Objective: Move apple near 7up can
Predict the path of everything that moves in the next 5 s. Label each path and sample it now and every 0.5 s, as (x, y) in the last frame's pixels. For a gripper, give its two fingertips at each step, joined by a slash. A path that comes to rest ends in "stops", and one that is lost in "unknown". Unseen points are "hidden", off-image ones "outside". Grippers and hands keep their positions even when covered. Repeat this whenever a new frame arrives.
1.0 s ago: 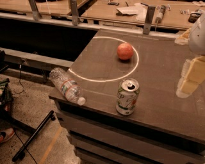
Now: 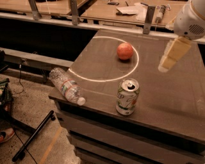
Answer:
red apple: (125, 52) (125, 52) (125, 52) (125, 52) (125, 52) (124, 54) (123, 55) (139, 53) (154, 55) (158, 63) (160, 69)
robot gripper: (162, 70)/(167, 27) (148, 55)/(162, 22) (138, 50)/(156, 25) (127, 52)/(141, 31) (121, 54)/(133, 36) (118, 56)/(128, 41) (115, 57)/(123, 47) (130, 55)/(137, 45) (143, 57)/(152, 45) (148, 65)/(156, 52) (151, 71)/(159, 58)

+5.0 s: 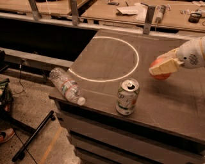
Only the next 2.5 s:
red apple: (160, 69) (159, 82) (154, 93) (152, 94) (149, 98) (150, 95)
robot gripper: (151, 71)/(159, 58) (150, 84)/(155, 71) (146, 95)/(150, 81) (144, 101)/(148, 81) (149, 110)/(154, 77) (156, 109)/(161, 73)

